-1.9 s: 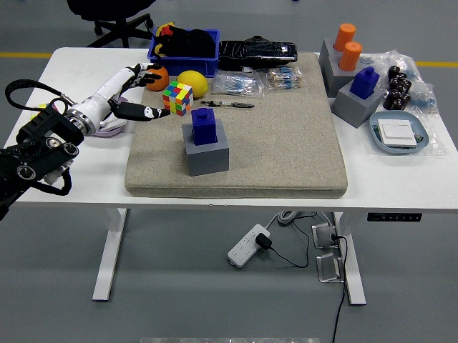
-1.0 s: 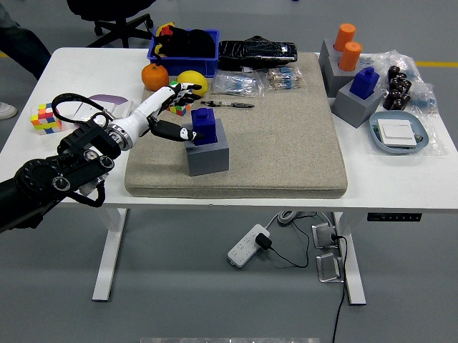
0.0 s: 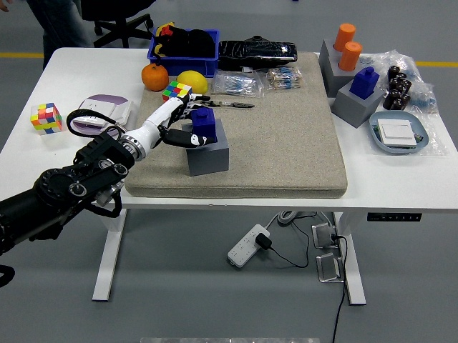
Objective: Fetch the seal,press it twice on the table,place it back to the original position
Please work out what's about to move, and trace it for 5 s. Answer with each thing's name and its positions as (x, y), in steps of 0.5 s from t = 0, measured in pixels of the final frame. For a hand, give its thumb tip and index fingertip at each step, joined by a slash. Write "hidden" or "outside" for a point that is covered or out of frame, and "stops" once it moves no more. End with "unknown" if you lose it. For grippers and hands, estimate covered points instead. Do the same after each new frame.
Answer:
blue square seal: (204, 126) (204, 126) (203, 126) (203, 125) (201, 119) (167, 105) (148, 122) (156, 143) (157, 152) (157, 152) (158, 129)
white and black robot hand: (213, 140)/(210, 98) (214, 140)/(210, 104) (207, 138)/(208, 108) (207, 136)/(207, 106) (205, 127)/(204, 98) (171, 114)/(167, 84) (154, 129)/(148, 102) (162, 149)/(155, 123) (164, 158)/(157, 132) (163, 159)/(156, 133) (164, 137)/(158, 109)

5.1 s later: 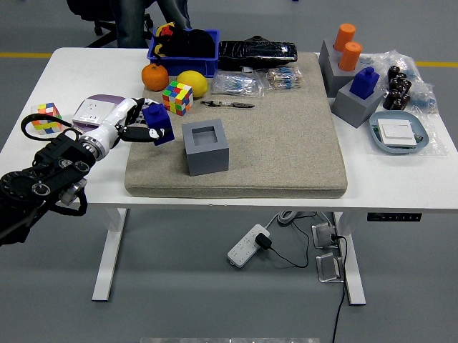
blue square seal: (158, 124) (176, 99) (195, 115) (202, 120) (205, 123) stops
white and black robot hand: (165, 132)/(158, 104) (180, 109)/(176, 76) (200, 126)/(198, 94) (206, 129)/(204, 99) (210, 132)/(208, 101) (212, 134)/(210, 102) (211, 134)/(209, 102) (208, 135)/(207, 104) stops

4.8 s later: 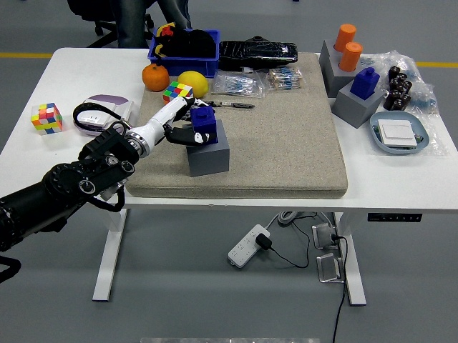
white and black robot hand: (209, 137)/(208, 106) (209, 139)/(209, 107) (208, 141)/(210, 108) (208, 140)/(209, 106) (211, 138)/(212, 105) (214, 134)/(214, 101) (214, 119)/(206, 88) (198, 96)/(181, 66) (131, 64)/(107, 34) (90, 60)/(59, 31) (77, 53)/(43, 23)

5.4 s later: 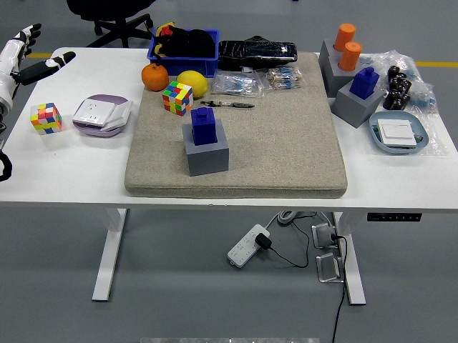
white and black robot hand: (75, 54)/(41, 26) (68, 49)/(34, 21) (68, 46)/(34, 17) (70, 50)/(37, 21) (76, 52)/(44, 23) stops

